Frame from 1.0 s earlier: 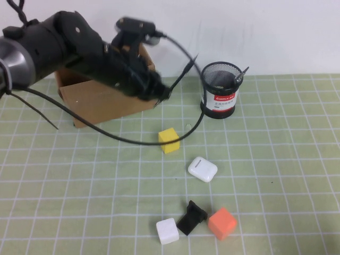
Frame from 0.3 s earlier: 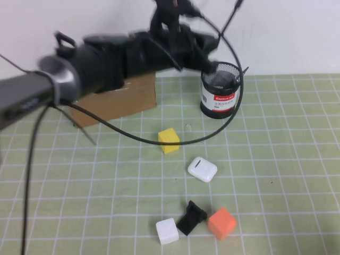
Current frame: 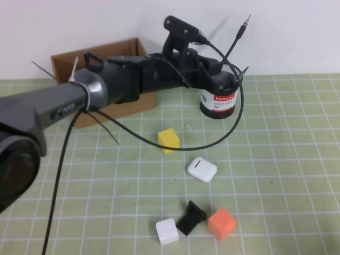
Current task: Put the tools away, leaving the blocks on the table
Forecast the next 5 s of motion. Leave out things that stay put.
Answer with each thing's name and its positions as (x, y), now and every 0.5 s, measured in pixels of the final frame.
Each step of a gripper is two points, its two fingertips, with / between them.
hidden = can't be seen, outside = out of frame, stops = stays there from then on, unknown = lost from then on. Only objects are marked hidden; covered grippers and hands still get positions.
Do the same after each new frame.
thin black screwdriver: (234, 43) (234, 53) (225, 72) hidden (218, 95) stops
robot's left gripper: (221, 65)/(222, 66) (223, 77)/(224, 77) (225, 78)/(225, 79) (225, 67)/(231, 70) (230, 21)/(230, 21) (195, 39)/(195, 39) (135, 142)/(135, 142) (122, 164)/(122, 164) (106, 118)/(106, 118) outside outside

